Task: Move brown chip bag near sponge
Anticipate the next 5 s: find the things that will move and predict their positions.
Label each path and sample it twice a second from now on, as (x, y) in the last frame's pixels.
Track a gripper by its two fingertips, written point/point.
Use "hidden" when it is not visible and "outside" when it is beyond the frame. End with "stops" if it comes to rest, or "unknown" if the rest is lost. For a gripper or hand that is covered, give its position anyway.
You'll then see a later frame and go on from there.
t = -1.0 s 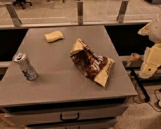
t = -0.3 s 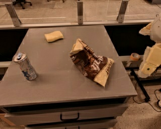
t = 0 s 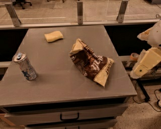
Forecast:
brown chip bag: (91, 63) (91, 63) (91, 63) (90, 62) (88, 61) (87, 55) (84, 42) (80, 32) (72, 31) (71, 35) (69, 36)
robot gripper with yellow fingers: (132, 76)/(138, 37) (109, 73)/(120, 41) (90, 73)/(103, 44) (86, 67)/(97, 45) (83, 60)/(90, 46) (81, 51)/(85, 43) (80, 36)/(83, 30) (77, 26)/(80, 21) (69, 25)/(72, 20) (68, 28)/(73, 21) (71, 35)/(81, 20)

